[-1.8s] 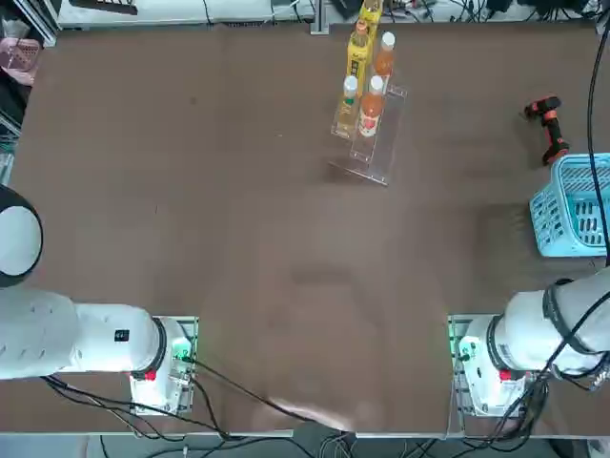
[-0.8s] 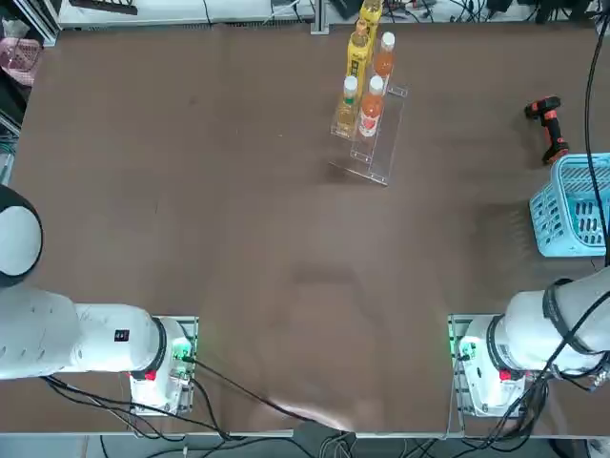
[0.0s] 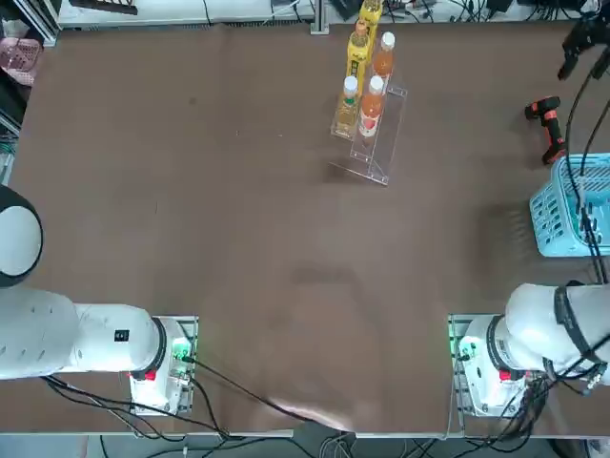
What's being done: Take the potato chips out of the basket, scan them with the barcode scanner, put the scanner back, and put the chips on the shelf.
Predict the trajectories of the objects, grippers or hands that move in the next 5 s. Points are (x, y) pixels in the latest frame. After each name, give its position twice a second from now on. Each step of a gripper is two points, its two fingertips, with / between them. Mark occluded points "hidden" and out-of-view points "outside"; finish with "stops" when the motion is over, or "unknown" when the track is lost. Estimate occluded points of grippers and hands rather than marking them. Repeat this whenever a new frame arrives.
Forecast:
right gripper: (561, 77)/(595, 77) (580, 137)/(608, 139) (591, 169)/(608, 176) (582, 187)/(605, 190) (577, 204)/(602, 204) (577, 213)/(601, 215) (575, 218)/(598, 220) (574, 221)/(596, 224) (573, 222)/(595, 225) (573, 223)/(593, 228) (573, 224)/(591, 230)

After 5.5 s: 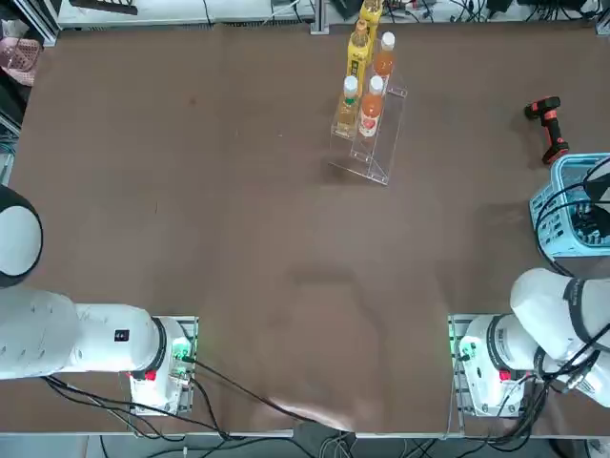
teal potato chip bag: (575, 213) (575, 213) (575, 213) (575, 213) (575, 213) (575, 213) (575, 213) (576, 212) (578, 211) (581, 212) (592, 204)
right gripper: (573, 224)/(590, 231) (573, 224)/(590, 231) (574, 224)/(587, 232) (575, 225)/(583, 232) (575, 225)/(580, 230) (575, 225)/(579, 230) (574, 224)/(579, 229) (574, 221)/(579, 226) (574, 220)/(579, 225) (577, 221)/(582, 225) (589, 214)/(594, 219)

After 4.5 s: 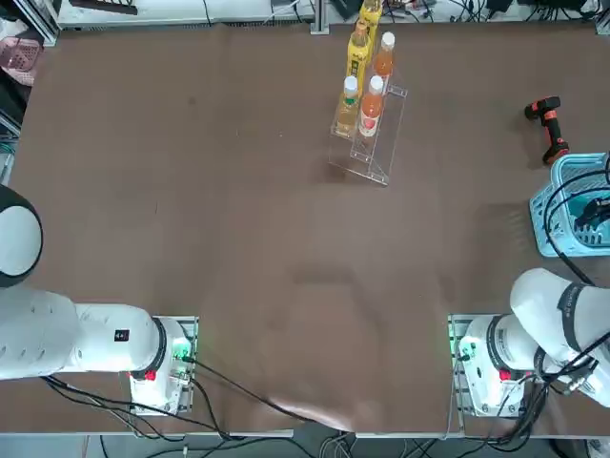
teal potato chip bag: (581, 212) (592, 204) (601, 180) (600, 140) (557, 106) (519, 100) (492, 106) (478, 116) (473, 127) (470, 135) (469, 138)
right gripper: (577, 221)/(582, 225) (589, 214)/(594, 219) (596, 211)/(600, 216) outside (555, 107)/(559, 119) (518, 100)/(516, 114) (490, 105)/(488, 118) (475, 114)/(474, 128) (470, 124)/(468, 136) (467, 131)/(466, 144) (465, 135)/(464, 150)

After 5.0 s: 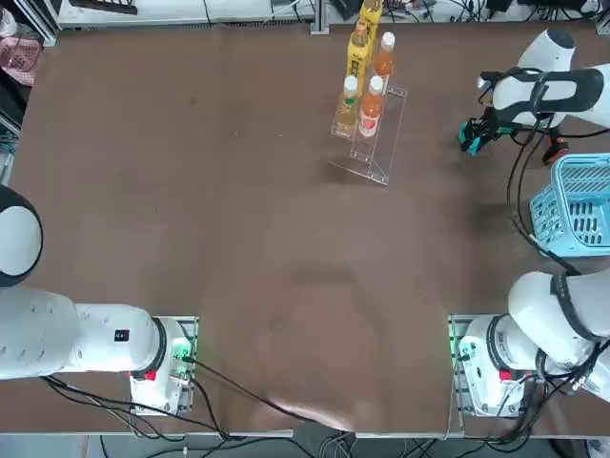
right gripper: (465, 135)/(464, 150) (462, 141)/(461, 155) (457, 152)/(473, 157) (457, 154)/(474, 158) (458, 149)/(479, 153) (472, 136)/(496, 137) (502, 124)/(527, 125) (526, 126)/(550, 129) (541, 135)/(560, 140) (540, 136)/(559, 143) (539, 139)/(558, 146)

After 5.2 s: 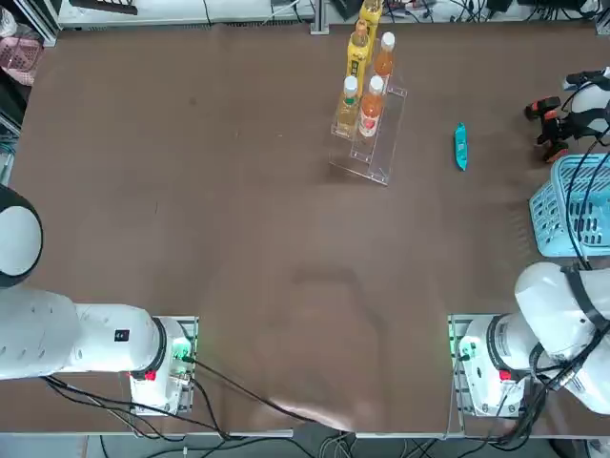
black and orange barcode scanner: (549, 127) (549, 127) (550, 127) (552, 127) (553, 126) (555, 120) (558, 113) (554, 101) (543, 89) (523, 91) (498, 89)
right gripper: (539, 142)/(558, 148) (539, 143)/(557, 149) (540, 144)/(556, 150) (543, 145)/(554, 150) (544, 143)/(554, 149) (547, 137)/(557, 143) (550, 130)/(560, 136) (546, 119)/(557, 124) (535, 107)/(546, 110) (516, 109)/(527, 112) (490, 107)/(500, 109)

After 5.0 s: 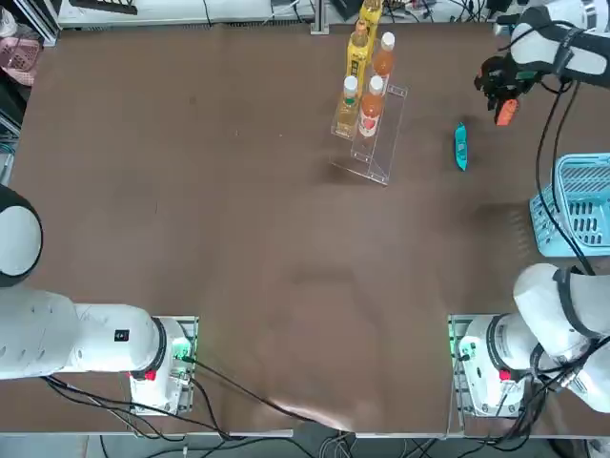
black and orange barcode scanner: (498, 89) (476, 105) (464, 125) (460, 135) (457, 142) (457, 145) (457, 148) (458, 146) (459, 141) (469, 129) (504, 110)
right gripper: (490, 107)/(500, 109) (468, 121)/(478, 122) (457, 137)/(467, 138) (453, 147)/(464, 148) (450, 155)/(460, 156) (451, 157)/(461, 158) (452, 158)/(462, 159) (452, 157)/(462, 158) (452, 152)/(463, 153) (462, 142)/(473, 143) (497, 125)/(508, 127)

